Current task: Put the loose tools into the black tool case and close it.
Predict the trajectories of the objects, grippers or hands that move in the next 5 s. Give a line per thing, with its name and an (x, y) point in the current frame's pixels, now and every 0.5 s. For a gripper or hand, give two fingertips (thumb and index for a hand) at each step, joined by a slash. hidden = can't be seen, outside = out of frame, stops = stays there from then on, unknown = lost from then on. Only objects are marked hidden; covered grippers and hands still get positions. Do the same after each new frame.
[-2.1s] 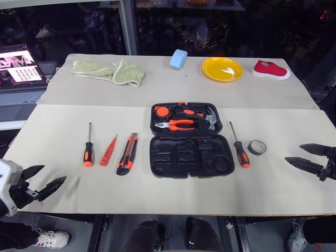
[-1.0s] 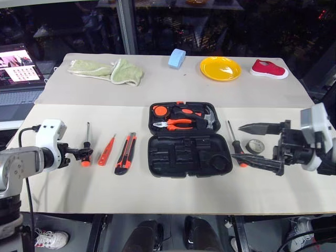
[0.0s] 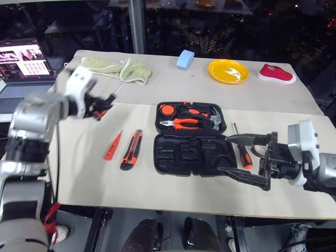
black and orange screwdriver: (111, 98) (182, 139) (182, 138) (181, 139) (181, 139) (181, 139) (182, 140) (181, 140) (179, 140) (177, 140) (176, 140)
black and orange screwdriver: (243, 150) (239, 146) (239, 147) (241, 148) (241, 148) (241, 148) (242, 148) (240, 147) (239, 146) (236, 144) (229, 144)
orange voltage tester pen: (113, 146) hidden hidden hidden hidden hidden hidden (110, 149) (109, 149) (106, 151) (104, 151)
orange and black utility knife: (132, 150) (128, 152) (129, 150) (130, 151) (130, 151) (130, 151) (131, 151) (129, 151) (128, 152) (125, 153) (124, 153)
roll of black tape: (260, 150) (256, 146) (256, 146) (258, 147) (258, 147) (258, 147) (259, 148) (258, 146) (256, 146) (253, 144) (252, 144)
left gripper: (110, 102)/(112, 107) (174, 136)/(173, 142) (176, 135)/(175, 141) (178, 135)/(177, 142) (181, 130)/(181, 135) (181, 135)/(180, 138) (183, 137)/(181, 140) (180, 114)/(180, 125) (171, 112)/(169, 133) (170, 113)/(168, 138) (167, 113)/(167, 139)
right gripper: (225, 139)/(217, 169) (246, 145)/(230, 168) (254, 143)/(236, 164) (255, 140)/(236, 160) (252, 141)/(233, 160) (253, 136)/(236, 155) (251, 137)/(235, 156) (277, 155)/(254, 163) (280, 164)/(258, 168) (256, 155)/(239, 158) (239, 149)/(230, 152)

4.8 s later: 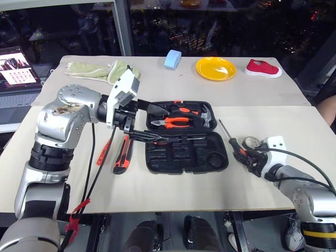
black and orange screwdriver: (234, 144) (221, 143) (208, 142) (199, 143) (198, 144) (197, 144) (197, 144) (196, 144) (196, 145) (199, 146) (199, 146)
left gripper: (170, 113)/(169, 139) (164, 114)/(164, 140) (159, 114)/(159, 140) (156, 114)/(157, 140) (156, 112)/(157, 138) (158, 112)/(159, 138) (160, 114)/(160, 140) (159, 114)/(159, 140) (158, 115)/(159, 141) (95, 142)/(107, 161) (77, 148)/(92, 163)
right gripper: (245, 151)/(234, 153) (231, 145)/(225, 150) (218, 140)/(216, 148) (209, 136)/(211, 147) (207, 129)/(209, 147) (200, 131)/(202, 142) (193, 139)/(193, 141) (191, 138)/(191, 140) (187, 140)/(188, 143) (194, 132)/(191, 152) (193, 130)/(187, 155)

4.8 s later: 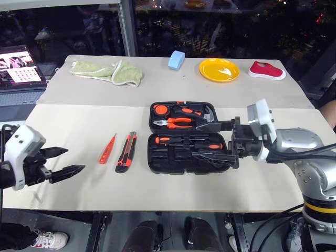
orange voltage tester pen: (107, 150) (104, 151) (102, 151) (102, 143) (133, 134) (174, 141) (172, 149) stops
left gripper: (68, 150)/(86, 166) (89, 146)/(101, 158) (101, 145)/(107, 153) (100, 144)/(102, 148) (128, 133)/(130, 138) (168, 137)/(167, 143) (167, 146)/(166, 152) (169, 146)/(167, 153) (170, 141)/(168, 152) (172, 135)/(171, 146) (178, 139)/(177, 141)
right gripper: (196, 128)/(192, 154) (189, 132)/(180, 157) (186, 133)/(174, 158) (191, 133)/(179, 158) (204, 140)/(192, 164) (214, 149)/(200, 172) (219, 148)/(202, 169) (219, 146)/(201, 166) (219, 147)/(201, 167) (222, 149)/(205, 168) (226, 147)/(209, 166)

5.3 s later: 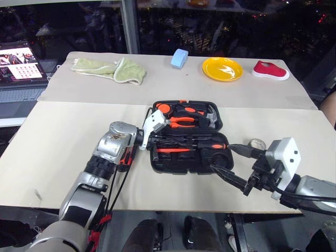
left gripper: (180, 142)/(179, 144) (180, 146)/(178, 149) (177, 147)/(176, 149) (175, 149)/(173, 151) (171, 151)/(170, 153) (171, 150)/(170, 152) (166, 147)/(166, 150) (122, 153)/(130, 160) (78, 158)/(93, 169) (97, 153)/(110, 164) (120, 154)/(128, 161)
right gripper: (227, 146)/(210, 165) (226, 145)/(209, 165) (228, 144)/(211, 163) (227, 144)/(210, 163) (225, 145)/(208, 164) (224, 145)/(208, 164) (222, 144)/(206, 163) (212, 139)/(200, 160) (201, 134)/(194, 158) (197, 137)/(189, 160) (201, 139)/(189, 162)

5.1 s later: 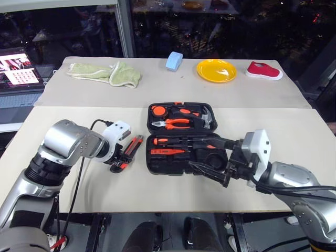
orange and black utility knife: (127, 154) (141, 137) (176, 135) (182, 161) (181, 163) (181, 164) (182, 164) (182, 164) (181, 164) (181, 164) (178, 164)
left gripper: (125, 154)/(131, 160) (137, 137)/(141, 146) (167, 133)/(167, 145) (171, 157)/(170, 168) (168, 156)/(170, 169) (168, 154)/(171, 168) (174, 157)/(173, 161) (174, 161)/(173, 163) (175, 146)/(174, 155) (175, 128)/(175, 144) (171, 127)/(170, 151)
right gripper: (202, 140)/(188, 162) (209, 142)/(197, 165) (215, 150)/(203, 173) (218, 154)/(204, 176) (217, 152)/(203, 174) (218, 152)/(203, 174) (221, 152)/(206, 173) (223, 151)/(208, 172) (239, 153)/(220, 168) (257, 157)/(238, 167) (270, 146)/(255, 160)
human hand: outside (321, 111)/(320, 118) outside (323, 81)/(319, 90) (323, 86)/(320, 94) (325, 87)/(321, 95) (326, 88)/(323, 96) (326, 88)/(323, 96) (326, 89)/(322, 97) (325, 89)/(321, 97) (320, 85)/(317, 94)

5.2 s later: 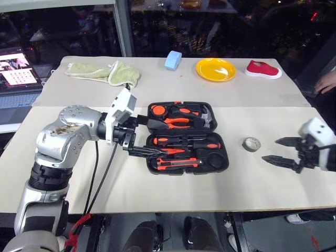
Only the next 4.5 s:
roll of black tape: (251, 144) (255, 146) (238, 151) (225, 157) (221, 161) (219, 160) stops
left gripper: (169, 126)/(169, 153) (169, 127)/(169, 156) (174, 132)/(172, 161) (178, 134)/(175, 163) (180, 133)/(178, 161) (178, 130)/(177, 157) (178, 130)/(177, 157) (182, 130)/(180, 157) (173, 130)/(174, 156) (148, 136)/(148, 145)
right gripper: (275, 141)/(261, 157) (254, 142)/(248, 151) (233, 152)/(231, 157) (221, 156)/(218, 165) (218, 155)/(214, 170) (220, 149)/(213, 168) (213, 150)/(209, 159) (212, 157)/(211, 160) (235, 135)/(227, 145) (237, 143)/(234, 147)

